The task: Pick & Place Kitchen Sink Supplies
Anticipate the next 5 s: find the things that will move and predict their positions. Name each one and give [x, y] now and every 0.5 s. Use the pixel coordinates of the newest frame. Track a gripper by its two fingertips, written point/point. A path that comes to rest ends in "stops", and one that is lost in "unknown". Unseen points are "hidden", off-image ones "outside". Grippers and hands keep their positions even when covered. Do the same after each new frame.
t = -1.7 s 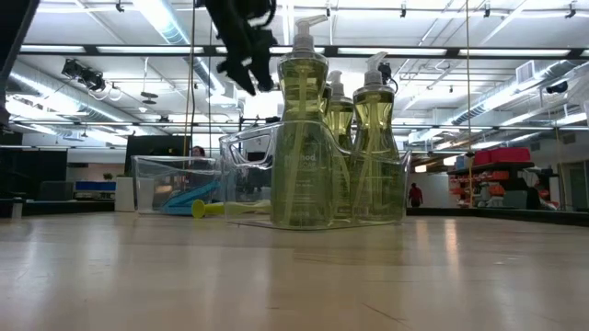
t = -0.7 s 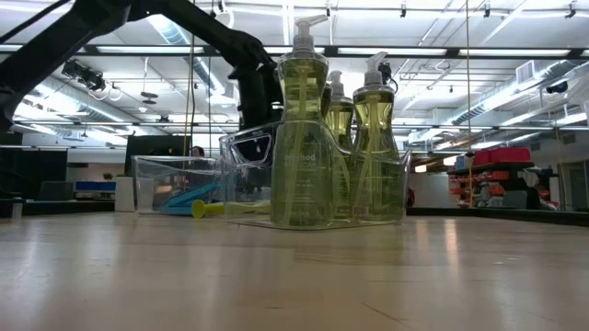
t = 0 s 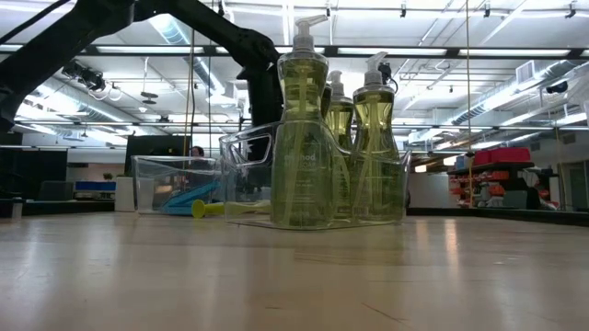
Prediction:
robot's left gripper: [269, 175]/[275, 175] [261, 182]/[278, 182] [259, 179]/[278, 182] [254, 184]/[274, 191] [254, 195]/[273, 202] [256, 200]/[274, 204] [253, 204]/[270, 205] [252, 204]/[269, 207] [267, 183]/[284, 185] [274, 178]/[288, 179] [260, 178]/[273, 179]

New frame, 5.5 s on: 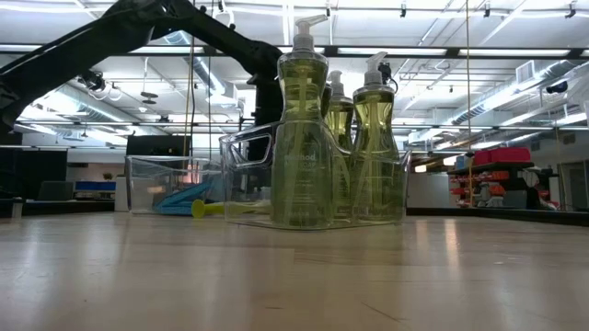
robot's left gripper: [263, 178]/[265, 178] [264, 182]/[264, 182] [261, 200]/[261, 200] [263, 203]/[263, 203] [273, 204]/[273, 204] [281, 200]/[281, 200] [276, 178]/[278, 178] [275, 181]/[286, 180] [272, 185]/[288, 183] [266, 199]/[285, 197] [269, 202]/[289, 201]

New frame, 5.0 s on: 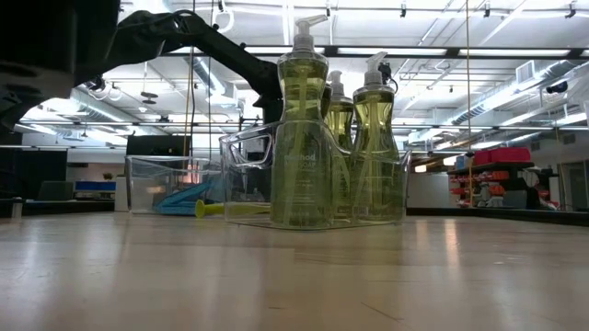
robot's left gripper: [269, 202]/[289, 201] [272, 210]/[294, 208] [271, 210]/[284, 208] [267, 209]/[274, 208] [270, 207]/[270, 207] [266, 207]/[267, 206] [261, 198]/[265, 198] [261, 194]/[272, 193] [250, 189]/[260, 187] [270, 183]/[282, 181] [276, 196]/[288, 192]

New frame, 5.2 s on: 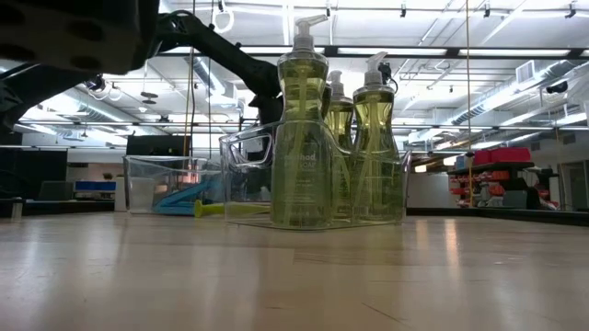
yellow-green dish brush: [237, 209] [237, 209] [237, 208] [239, 207] [239, 200] [243, 189] [260, 168] [282, 141] [297, 95] [310, 28] [331, 4]
robot's left gripper: [277, 198]/[289, 194] [283, 212]/[296, 208] [286, 212]/[300, 207] [287, 210]/[291, 209] [281, 208]/[285, 207] [282, 192]/[286, 190] [292, 168]/[296, 166] [293, 137]/[296, 135] [311, 82]/[313, 78] [316, 9]/[317, 3] outside

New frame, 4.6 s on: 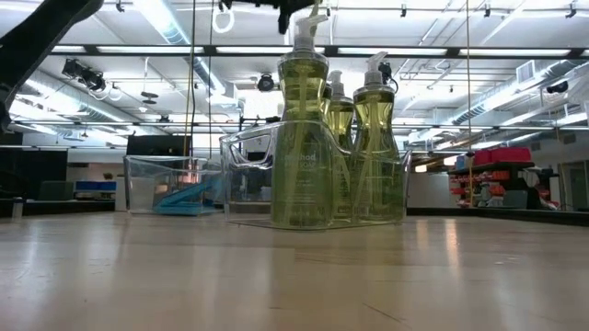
yellow-green dish brush: [313, 14] [335, 2] [340, 2] [346, 3] [349, 2] [351, 2] [361, 4] [387, 5] [423, 5] [473, 3] hidden
robot's left gripper: outside outside outside outside outside outside outside outside [278, 15]/outside [268, 21]/[270, 4] [269, 20]/[270, 3]

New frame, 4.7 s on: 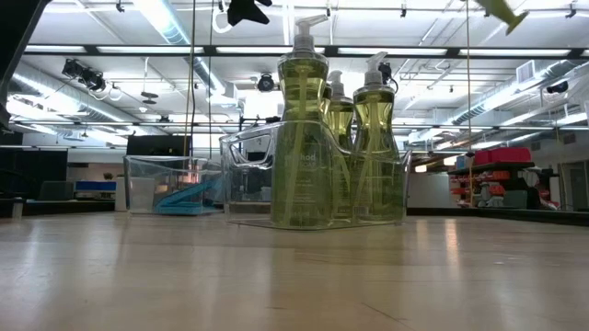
robot's left gripper: [269, 20]/[270, 4] [270, 19]/[272, 2] [281, 7]/outside [283, 6]/outside [284, 5]/outside [286, 3]/outside [287, 1]/outside [289, 2]/outside outside outside outside
robot's right gripper: outside outside outside outside outside outside outside/[571, 38] [485, 22]/[484, 23] [453, 67]/[453, 67] [444, 81]/[444, 81] [450, 76]/[450, 76]

